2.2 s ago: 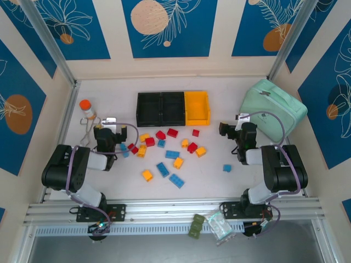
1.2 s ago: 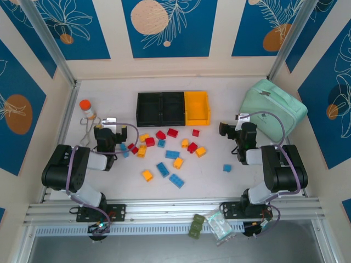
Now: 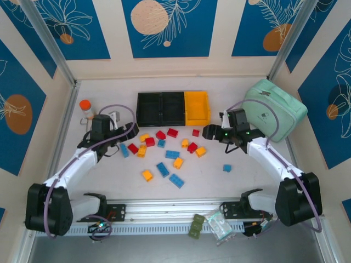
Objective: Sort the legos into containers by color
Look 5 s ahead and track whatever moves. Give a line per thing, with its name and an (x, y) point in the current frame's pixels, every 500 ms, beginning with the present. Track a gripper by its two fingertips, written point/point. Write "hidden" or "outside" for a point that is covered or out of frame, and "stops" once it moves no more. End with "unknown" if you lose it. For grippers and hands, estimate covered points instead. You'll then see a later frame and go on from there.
yellow lego brick: (201, 152) (199, 153) (198, 155) (198, 152) (196, 127) hidden (195, 110) (196, 112) stops
robot's left gripper: (124, 133)/(137, 128) (131, 148)/(143, 144) (131, 149)/(144, 144) (132, 150)/(145, 145) (137, 146)/(149, 142) (139, 146)/(151, 142) (139, 148)/(151, 144) (138, 149)/(150, 145) (136, 152)/(149, 148) (139, 154)/(151, 152) (142, 141)/(154, 140)
robot's right gripper: (205, 133)/(219, 135) (193, 149)/(208, 147) (192, 154)/(202, 151) (195, 154)/(202, 153) (194, 125)/(201, 124) (195, 106)/(202, 106) (194, 109)/(201, 109) (192, 109)/(203, 109) (193, 108)/(205, 108) (199, 133)/(210, 133) (201, 152)/(213, 153)

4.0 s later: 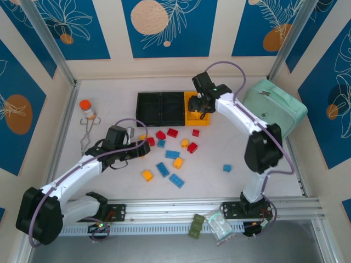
red lego brick: (150, 142) (150, 142) (150, 142) (149, 142) (150, 142) (151, 151) (153, 159) (154, 162) (154, 163) (153, 162) (159, 142)
robot's left gripper: (136, 152)/(149, 148) (139, 154)/(151, 152) (142, 141)/(154, 140) (144, 141)/(154, 140) (146, 140)/(152, 139) (145, 137)/(150, 136) (156, 119)/(163, 119) (149, 139)/(159, 139) (148, 160)/(160, 162) (150, 160)/(156, 161) (157, 143)/(162, 144)
robot's right gripper: (193, 108)/(205, 108) (199, 133)/(210, 133) (201, 152)/(213, 153) (201, 153)/(212, 155) (198, 153)/(209, 155) (195, 152)/(206, 153) (193, 147)/(204, 148) (194, 149)/(205, 149) (193, 154)/(204, 154) stops

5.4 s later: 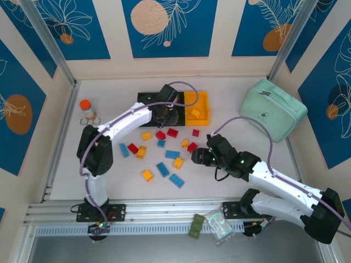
red curved lego brick: (192, 147) (192, 147) (192, 147) (192, 147) (192, 147) (192, 148) (195, 151) (197, 152) (195, 148) (185, 131) (177, 116)
robot's left gripper: (168, 119)/(173, 119) (168, 108)/(173, 109) (167, 110)/(176, 111) (163, 115)/(173, 117) (147, 146)/(158, 146) (148, 145)/(158, 145) (149, 146)/(160, 146) (149, 146)/(160, 146) (149, 148)/(160, 148) (147, 149)/(157, 148) (144, 150)/(155, 149)
robot's right gripper: (195, 154)/(206, 155) (195, 154)/(207, 155) (195, 154)/(207, 155) (197, 148)/(209, 150) (190, 144)/(203, 148) (189, 144)/(200, 147) (193, 148)/(203, 152) (196, 149)/(203, 151) (195, 149)/(201, 150) (183, 127)/(188, 127) (176, 111)/(181, 112)

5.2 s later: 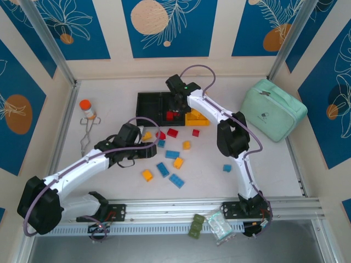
robot's left gripper: (144, 151)/(154, 150) (143, 151)/(153, 150) (133, 153)/(144, 150) (121, 153)/(131, 151) (119, 152)/(126, 150) (122, 150)/(124, 149) (121, 150)/(123, 149) (127, 138)/(128, 138) (140, 120)/(142, 120) (148, 110)/(151, 110) (148, 113)/(154, 111)
robot's right gripper: (175, 110)/(181, 110) (174, 111)/(183, 111) (178, 119)/(188, 119) (179, 141)/(188, 141) (178, 147)/(188, 147) (178, 149)/(188, 148) (178, 149)/(188, 148) (178, 149)/(188, 149) (180, 149)/(190, 150) stops

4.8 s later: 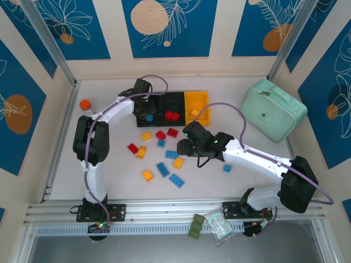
small yellow lego brick: hidden hidden (186, 145) (186, 145) (186, 146) hidden hidden hidden hidden (196, 107) (196, 107)
robot's left gripper: (147, 112)/(153, 111) (147, 114)/(155, 112) (143, 137)/(152, 136) (142, 150)/(151, 148) (143, 150)/(152, 148) (145, 150)/(154, 148) (152, 151)/(161, 149) (155, 150)/(164, 149) (156, 149)/(165, 148) (154, 148)/(163, 147) (140, 152)/(151, 150)
robot's right gripper: (181, 148)/(191, 149) (185, 147)/(195, 148) (190, 143)/(201, 145) (183, 142)/(194, 142) (182, 145)/(191, 144) (185, 144)/(190, 144) (192, 118)/(197, 118) (195, 103)/(200, 104) (192, 102)/(199, 103) (194, 103)/(203, 104) (190, 117)/(199, 118)

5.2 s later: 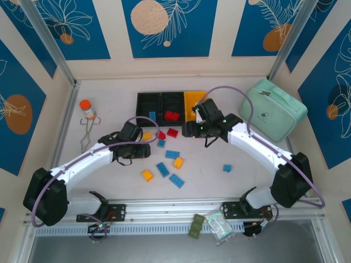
long yellow lego brick: (141, 152) hidden hidden hidden (161, 136) hidden hidden (201, 113) stops
robot's left gripper: (134, 152)/(146, 151) (134, 155)/(146, 154) (139, 153)/(148, 153) (142, 152)/(147, 152) (152, 141)/(157, 141) (176, 123)/(180, 124) (193, 110)/(197, 111) (198, 112)/(202, 113) (198, 112)/(206, 112) (190, 116)/(199, 117) (174, 144)/(183, 146)
robot's right gripper: (186, 131)/(196, 131) (183, 148)/(193, 148) (183, 148)/(193, 148) (187, 147)/(197, 148) (195, 144)/(205, 146) (208, 148)/(218, 152) (212, 152)/(222, 157) (214, 152)/(224, 157) (215, 152)/(225, 157) (218, 155)/(230, 161) (223, 161)/(236, 167)

